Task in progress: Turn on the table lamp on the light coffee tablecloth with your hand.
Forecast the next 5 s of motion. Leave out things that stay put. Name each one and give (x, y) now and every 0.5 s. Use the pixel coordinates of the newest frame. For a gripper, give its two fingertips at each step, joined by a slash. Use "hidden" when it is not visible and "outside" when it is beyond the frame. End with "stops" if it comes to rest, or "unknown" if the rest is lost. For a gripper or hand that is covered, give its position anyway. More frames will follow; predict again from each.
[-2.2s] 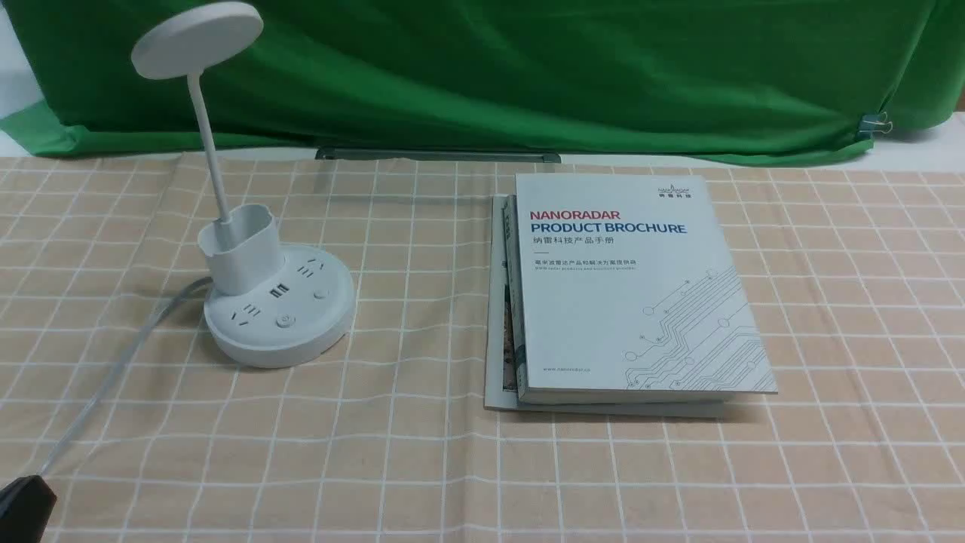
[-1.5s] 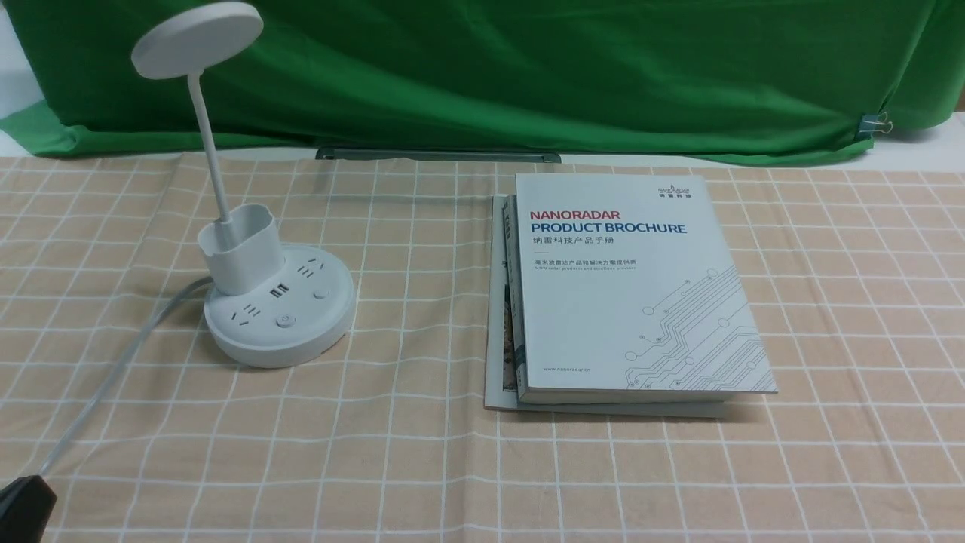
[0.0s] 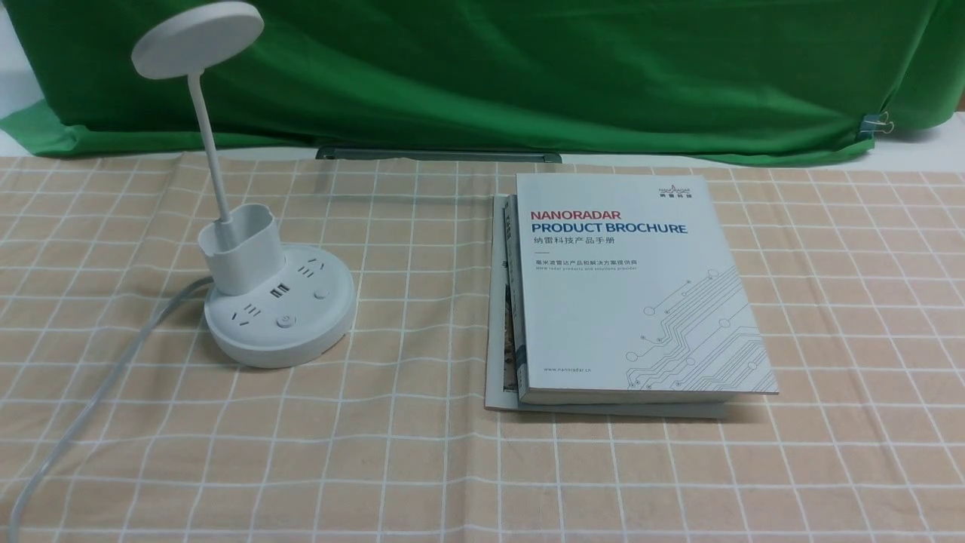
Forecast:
robot's left gripper: outside (121, 386)/(125, 385) (352, 360)/(352, 360) (381, 265)/(381, 265) (350, 274)/(350, 274) (336, 279)/(336, 279) (339, 269)/(339, 269) (324, 264)/(325, 264) (330, 268)/(330, 268) (337, 265)/(337, 265) (329, 258)/(329, 258)

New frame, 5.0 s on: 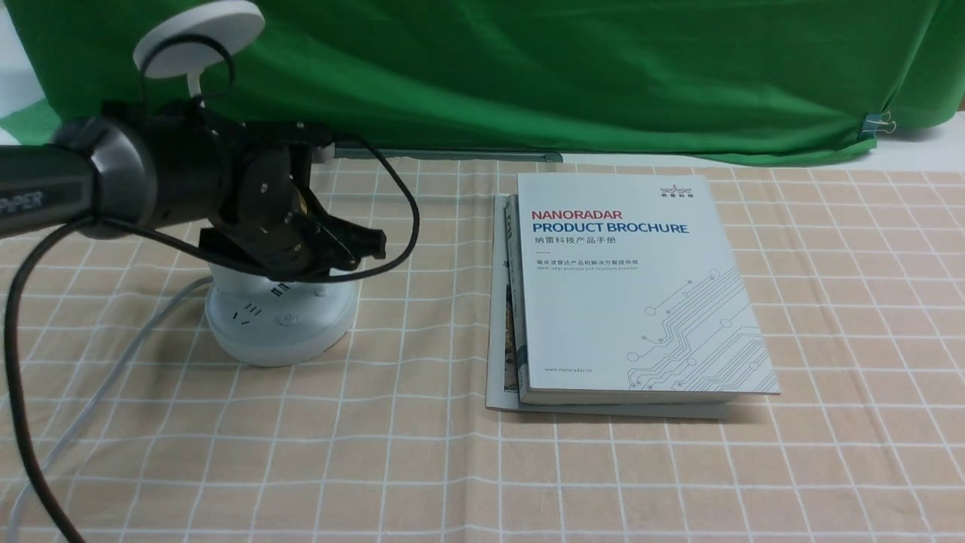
robot's left gripper: (329, 258)/(329, 258) (333, 272)/(333, 272) (333, 270)/(333, 270) (411, 339)/(412, 340) (350, 329)/(351, 330) (306, 452)/(307, 453) (73, 365)/(75, 366) (36, 465)/(37, 466) (46, 480)/(47, 480) stops

